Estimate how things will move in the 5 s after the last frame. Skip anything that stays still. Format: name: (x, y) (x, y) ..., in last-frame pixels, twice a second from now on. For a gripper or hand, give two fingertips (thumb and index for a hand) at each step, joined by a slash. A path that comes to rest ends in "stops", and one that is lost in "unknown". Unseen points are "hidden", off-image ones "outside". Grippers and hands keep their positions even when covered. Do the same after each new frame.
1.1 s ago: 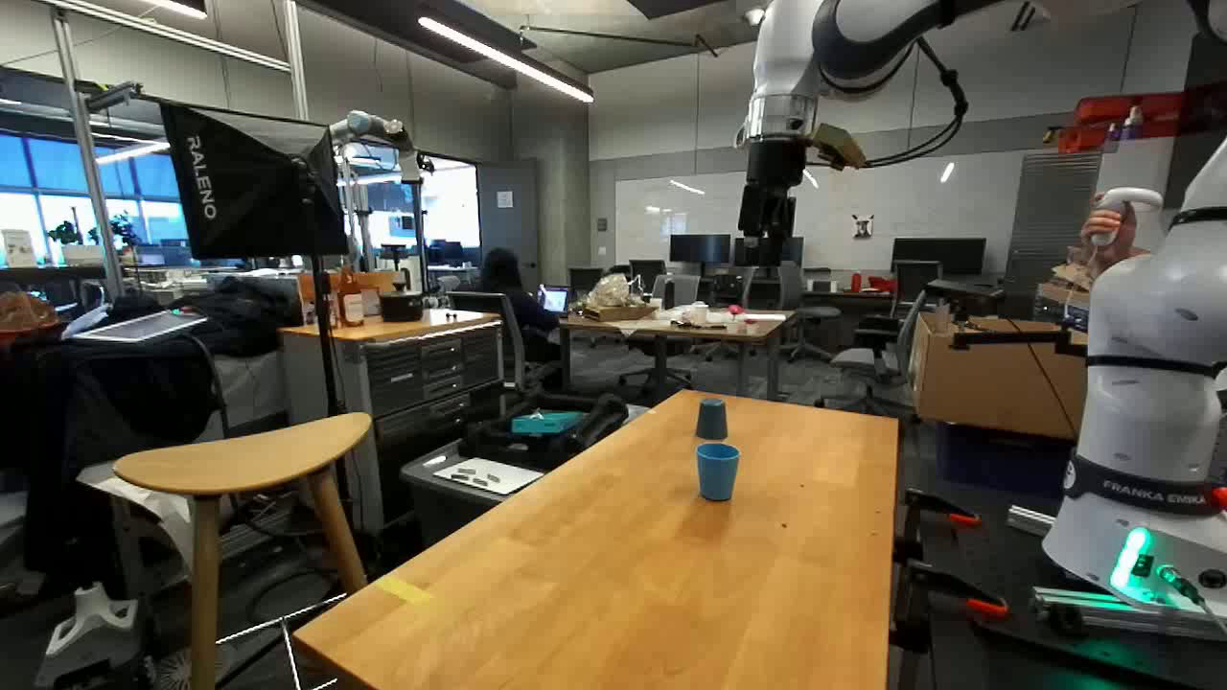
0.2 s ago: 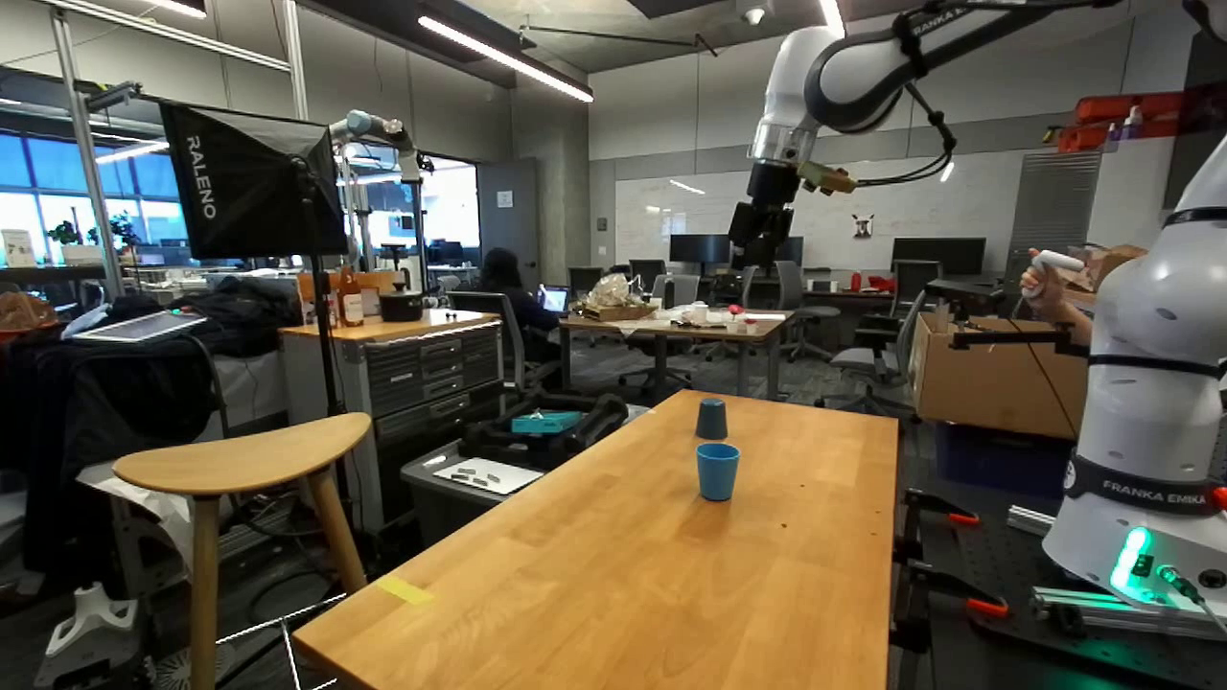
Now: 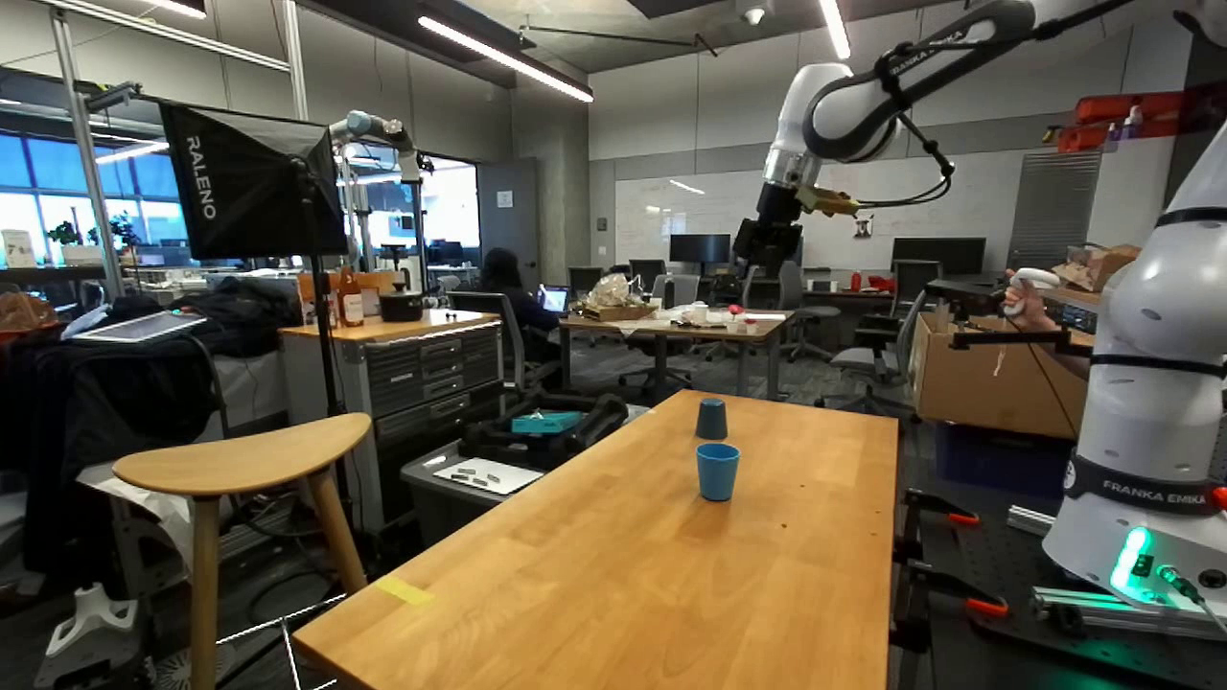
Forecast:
operator's hand: (1022, 278)/(1007, 293) (1019, 280)/(1002, 298) (1042, 250)/(1025, 273) (1016, 261)/(995, 278) (1012, 263)/(989, 278) (1007, 267)/(984, 281) (1022, 249)/(997, 264) (1024, 255)/(999, 270) (1031, 248)/(1006, 263) (1038, 240)/(1013, 256) (1046, 234)/(1020, 249)
gripper: (770, 276)/(742, 278) (786, 337)/(752, 339) (790, 365)/(756, 369) (776, 414)/(739, 414) (741, 441)/(703, 436) (742, 467)/(704, 464) (721, 469)/(700, 467) (723, 468)/(696, 465) (720, 465)/(707, 464) (706, 429)/(693, 427) (725, 431)/(710, 428)

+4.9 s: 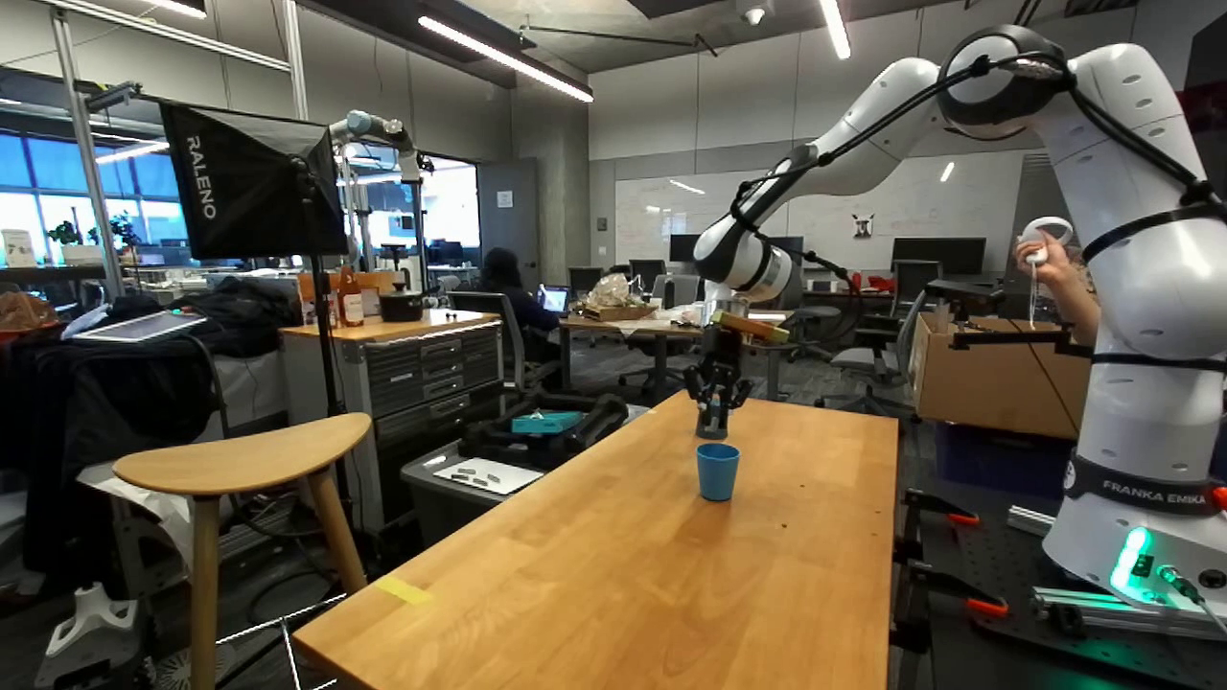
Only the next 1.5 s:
operator's hand: (1045, 234)/(1020, 249) (1051, 232)/(1023, 248) (1059, 214)/(1039, 221) (1060, 189)/(1044, 176)

